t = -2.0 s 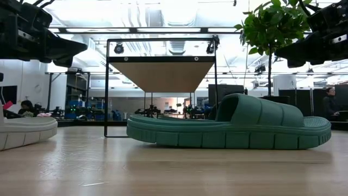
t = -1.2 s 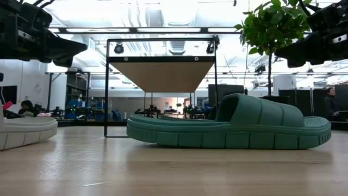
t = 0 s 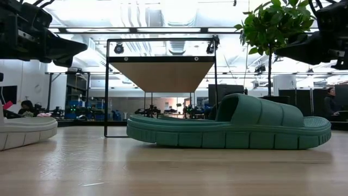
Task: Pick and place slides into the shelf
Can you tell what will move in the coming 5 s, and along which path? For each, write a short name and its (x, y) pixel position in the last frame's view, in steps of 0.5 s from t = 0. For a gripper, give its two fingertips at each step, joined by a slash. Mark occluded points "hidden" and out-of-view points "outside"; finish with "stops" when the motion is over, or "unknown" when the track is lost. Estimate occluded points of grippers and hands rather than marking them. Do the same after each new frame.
robot's left gripper: (83, 43)/(83, 43) (84, 40)/(84, 40) (89, 16)/(88, 14) outside outside outside (126, 12)/(123, 6) (122, 11)/(121, 6) (121, 13)/(119, 8) stops
robot's right gripper: (274, 53)/(274, 53) (274, 27)/(274, 27) (268, 23)/(266, 24) (267, 1)/(262, 8) (259, 13)/(253, 21) (265, 21)/(258, 31) (264, 29)/(258, 38) (261, 54)/(257, 61) (263, 86)/(257, 86) (242, 81)/(248, 87) (244, 90)/(251, 101)

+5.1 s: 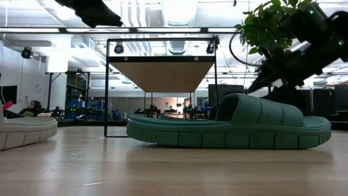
green slide sandal: (220, 118) (220, 118) (220, 118) (220, 118) (219, 116) (232, 107) (247, 96) (261, 84) (256, 69) (248, 54) (228, 42)
robot's right gripper: (247, 94)/(254, 105) (247, 95)/(254, 107) (232, 108)/(241, 119) (231, 112)/(235, 117) (235, 112)/(235, 112) (252, 98)/(252, 98) (262, 80)/(262, 80) (270, 67)/(270, 67) (266, 51)/(266, 51) (260, 37)/(260, 37) (242, 29)/(242, 29)

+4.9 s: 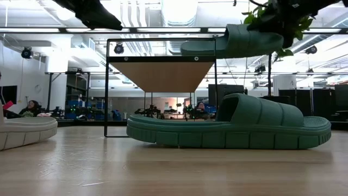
green slide sandal: (233, 44) (208, 35) (201, 23) (201, 23) (202, 23) (201, 18) (199, 11) (200, 12) (200, 12) (196, 10) (192, 11)
robot's left gripper: (120, 18)/(119, 14) (120, 19)/(119, 15) (129, 21)/(127, 27) (145, 19)/(142, 28) (141, 0)/(143, 6) outside outside (159, 1)/outside (164, 5)/(164, 3) (156, 5)/(156, 3) (152, 6)/(152, 4)
robot's right gripper: (246, 30)/(246, 30) (224, 24)/(224, 24) (219, 11)/(219, 12) (220, 12)/(220, 12) (222, 14)/(222, 14) (221, 8)/(221, 8) (220, 3)/(220, 4) (221, 5)/(221, 5) (221, 4)/(221, 4) stops

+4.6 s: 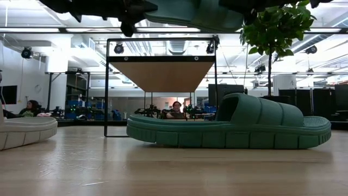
green slide sandal: (194, 10) (191, 11) (181, 30) (168, 48) hidden hidden hidden (162, 76) stops
robot's left gripper: (154, 4)/(154, 2) (152, 7)/(153, 5) (149, 18)/(149, 16) (139, 37)/(140, 35) (138, 56)/(139, 54) (137, 69)/(138, 67) (131, 74)/(138, 61) (126, 75)/(133, 62) (120, 56)/(125, 43) (120, 22)/(118, 18) (133, 33)/(129, 37)
robot's right gripper: (221, 1)/(221, 1) (220, 1)/(220, 2) outside/(220, 3) outside/(220, 3) outside/(220, 4) (223, 1)/(221, 9) stops

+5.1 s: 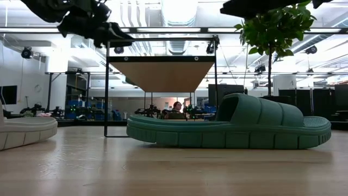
robot's left gripper: (135, 34)/(132, 37) (132, 26)/(133, 15) (130, 28)/(130, 16) (129, 33)/(126, 30) (126, 61)/(121, 68) (130, 65)/(125, 73) (134, 69)/(131, 78) (137, 70)/(134, 79) (135, 73)/(135, 75) (138, 68)/(138, 70) (144, 69)/(143, 71)
robot's right gripper: (221, 8)/(219, 12) (200, 43)/(202, 34) (191, 48)/(193, 39) (185, 34)/(185, 32) stops

